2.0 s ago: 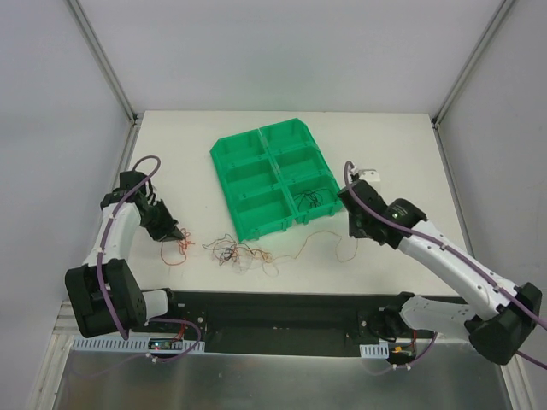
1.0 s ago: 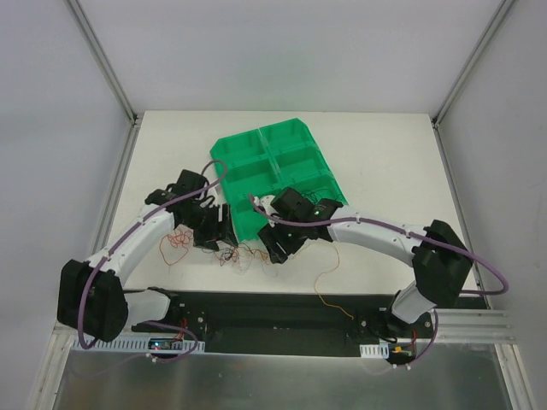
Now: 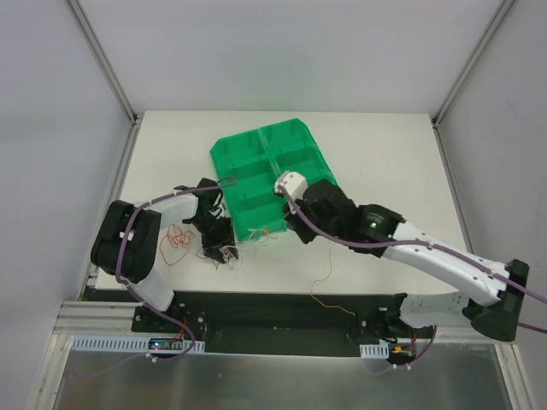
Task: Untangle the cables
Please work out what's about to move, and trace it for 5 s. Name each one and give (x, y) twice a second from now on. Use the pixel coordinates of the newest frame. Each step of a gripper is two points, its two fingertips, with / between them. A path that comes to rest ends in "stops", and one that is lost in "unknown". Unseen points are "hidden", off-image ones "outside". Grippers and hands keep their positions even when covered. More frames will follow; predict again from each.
yellow cable: (311, 260) (328, 181) (341, 166) (325, 188) (312, 207) (306, 218) (304, 224) (304, 215) (300, 222) (299, 216) (313, 188)
white cable: (244, 244) (276, 208) (296, 194) (295, 204) (293, 214) (294, 222) (296, 226) (297, 218) (290, 221) (297, 213) (279, 210)
red cable: (226, 252) (224, 253) (216, 253) (216, 249) stops
black cable: (215, 255) (201, 256) (196, 254) (197, 252) stops
robot's left gripper: (221, 262)/(234, 258) (210, 266)/(222, 260) (203, 249)/(221, 243) (224, 225)/(244, 223) (266, 192)/(278, 203) (298, 201)/(299, 217) (302, 199)/(305, 212) (299, 192)/(306, 206) (290, 187)/(300, 203) (298, 196)/(299, 197) (253, 214)/(254, 215)
robot's right gripper: (288, 224)/(288, 224) (349, 142)/(349, 142) (359, 129)/(359, 129) (333, 161)/(333, 161) (312, 182)/(312, 182) (303, 186)/(303, 186) (300, 185)/(300, 185) (297, 186)/(297, 186) (295, 185)/(295, 185) (291, 181)/(291, 181) (343, 153)/(343, 153)

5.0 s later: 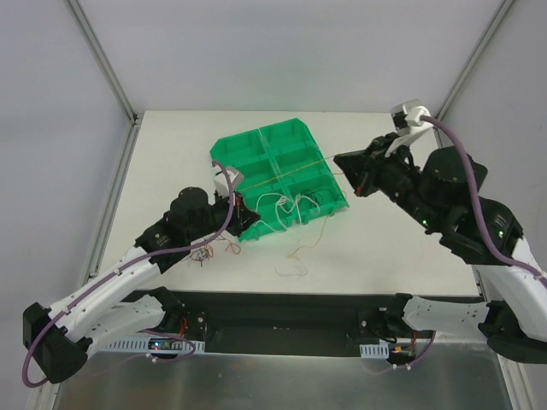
yellow cable: (310, 191) (319, 165) (322, 141) (333, 123) (313, 159) (300, 152) (299, 147) (291, 162) (290, 167) (290, 161) (290, 161)
white cable: (285, 208) (268, 231) (261, 253) (266, 254) stops
robot's left gripper: (258, 212)/(259, 213) (219, 227)/(220, 227) (231, 234)/(232, 235) (240, 232)/(241, 233) (241, 233)/(242, 233) (241, 235)/(242, 236) (240, 236)/(241, 236) (240, 235)/(241, 236) (240, 235)/(241, 236) (242, 235)/(243, 236) (249, 227)/(250, 227)
robot's right gripper: (337, 154)/(337, 154) (381, 117)/(381, 117) (332, 75)/(332, 75) (326, 70)/(326, 70) (300, 129)/(300, 129) (285, 118)/(285, 118) (287, 108)/(287, 108) (279, 139)/(279, 139) (293, 169)/(293, 169) (295, 161)/(305, 164) (301, 179)/(318, 181)

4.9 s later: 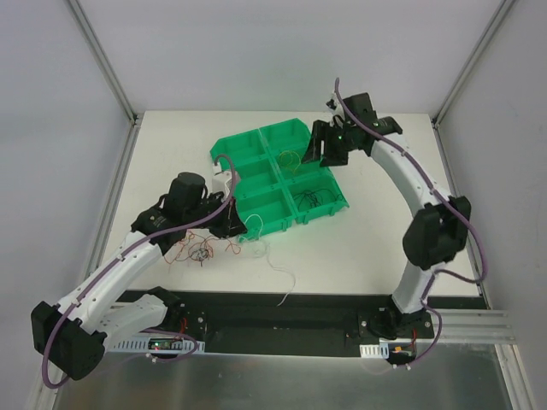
white cable: (268, 252) (270, 244) (273, 204) (272, 192) (267, 181) (256, 176) (259, 185) (259, 198) (257, 213) (261, 216) (262, 216)
robot's left gripper: (247, 228)/(248, 229) (258, 221)/(259, 222) (264, 181)/(265, 181) (267, 167)/(268, 167) (265, 159)/(266, 159) (216, 161)/(239, 164) (184, 166)/(213, 169) (188, 167)/(216, 172) (187, 172)/(215, 177) (192, 176)/(219, 181) (201, 195)/(228, 193)
robot's right gripper: (303, 162)/(319, 165) (287, 232)/(303, 224) (275, 216)/(293, 202) (270, 199)/(287, 184) (268, 182)/(268, 182) (258, 160)/(258, 160) (261, 179)/(261, 179) (268, 202)/(268, 202) (279, 219)/(279, 219) (276, 213)/(283, 208) (278, 196)/(295, 187)

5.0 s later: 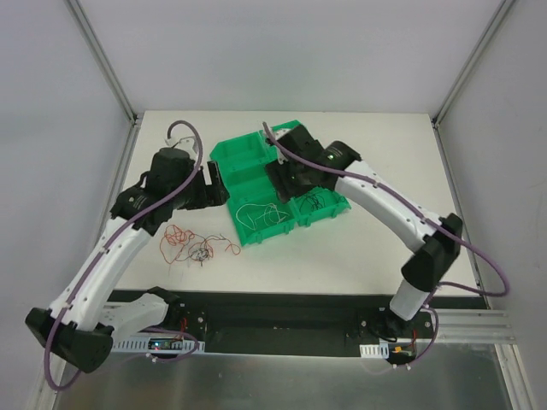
orange cable: (176, 242) (176, 242) (174, 236) (139, 190) (212, 193) (282, 201) (287, 196) (288, 196) (289, 196) (286, 197) (271, 204)
robot's left gripper: (201, 197)/(227, 194) (183, 233)/(201, 215) (178, 231)/(181, 229) (125, 165)/(126, 164) (224, 155)/(225, 154) (283, 186)/(284, 186) (287, 185)/(288, 185) (290, 186)/(291, 186) (291, 186)/(291, 186) (289, 181)/(290, 181) (272, 171)/(272, 171)
robot's right gripper: (280, 198)/(297, 189) (315, 236)/(333, 229) (332, 237)/(351, 230) (329, 235)/(347, 227) (304, 210)/(322, 206) (288, 199)/(300, 198) (309, 183)/(321, 184) (303, 174)/(311, 176) (301, 194)/(312, 193) (296, 208)/(296, 208) (309, 223)/(319, 220)

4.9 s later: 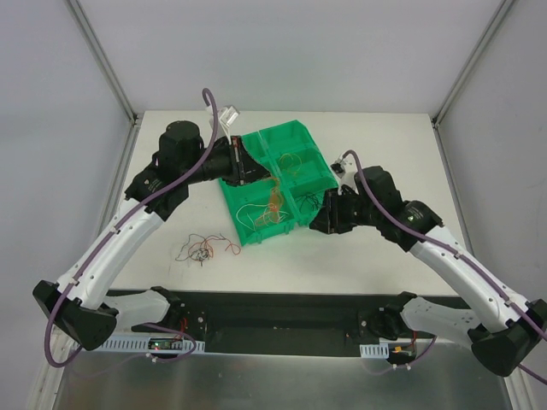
orange cable: (271, 204) (268, 204) (269, 202) (276, 186) (289, 148) (266, 170) (259, 146) (249, 144) (245, 149) (243, 153) (242, 156)
robot's left gripper: (271, 172)/(271, 172) (278, 179)/(279, 179) (282, 177)/(282, 177) (290, 162)/(290, 162) (280, 91)/(280, 91) (264, 81)/(265, 81) (264, 94)/(265, 93) (260, 105)/(261, 104) (257, 96)/(258, 95) (244, 104)/(245, 104) (246, 142)/(247, 141)
robot's right gripper: (310, 225)/(316, 224) (294, 189)/(311, 187) (286, 189)/(301, 188) (265, 184)/(278, 180) (276, 223)/(290, 220) (305, 228)/(322, 223) (338, 226)/(360, 222) (355, 228)/(380, 225) stops

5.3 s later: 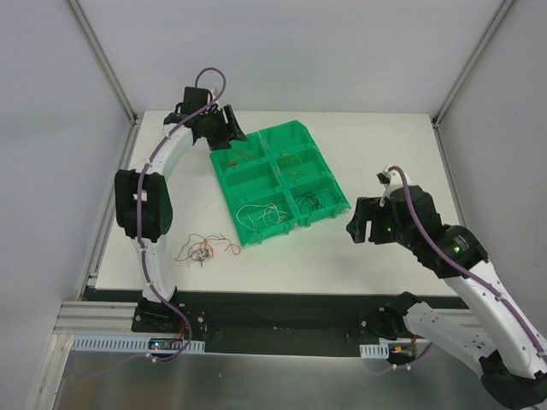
red cable: (215, 247) (215, 247) (215, 247) (215, 248) (225, 250) (237, 253) (243, 254) (239, 250) (239, 251) (239, 246) (235, 218)
robot's left gripper: (231, 145)/(246, 138) (192, 200)/(210, 193) (196, 253)/(212, 246) (197, 256)/(211, 248) (198, 261)/(208, 254) (200, 261)/(208, 253) (195, 260)/(209, 247) (180, 248)/(197, 236) (186, 251)/(200, 241) (192, 254)/(203, 244) (198, 254)/(199, 253)
robot's right gripper: (348, 226)/(373, 224) (296, 225)/(316, 219) (224, 254)/(240, 245) (227, 247)/(235, 243) (256, 242)/(256, 242) (371, 179)/(371, 179) (341, 176)/(361, 171) (244, 259)/(259, 243) (236, 261)/(250, 249) (245, 254)/(245, 254) (281, 162)/(281, 162)

